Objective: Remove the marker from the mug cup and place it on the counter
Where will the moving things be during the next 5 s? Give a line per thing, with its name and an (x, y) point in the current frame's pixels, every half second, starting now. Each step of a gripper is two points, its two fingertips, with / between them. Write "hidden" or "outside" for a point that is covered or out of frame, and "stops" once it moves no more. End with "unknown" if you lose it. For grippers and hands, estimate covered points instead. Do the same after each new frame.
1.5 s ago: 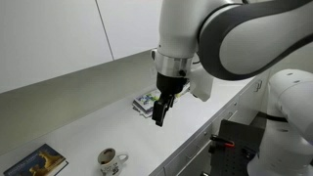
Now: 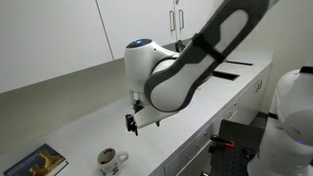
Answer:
orange and black marker: (105, 164) (105, 164) (105, 164) (105, 164) hidden hidden hidden (102, 155) (112, 141) (139, 128) (145, 131)
gripper: (156, 125)/(137, 133) (142, 139)/(124, 140) (119, 155)/(111, 152) (111, 160)/(104, 155) (109, 159)/(103, 155) (108, 163)/(103, 159) (106, 164)/(104, 162) (98, 157)/(96, 155) (108, 144)/(105, 142) (140, 128)/(137, 128) (149, 126)/(146, 127)

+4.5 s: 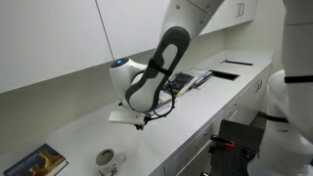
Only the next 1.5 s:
orange and black marker: (140, 127) (146, 131) (148, 133) (149, 134)
gripper: (141, 128)/(138, 128) (149, 125)/(146, 126) (149, 118)/(139, 121) (154, 123)/(138, 126)

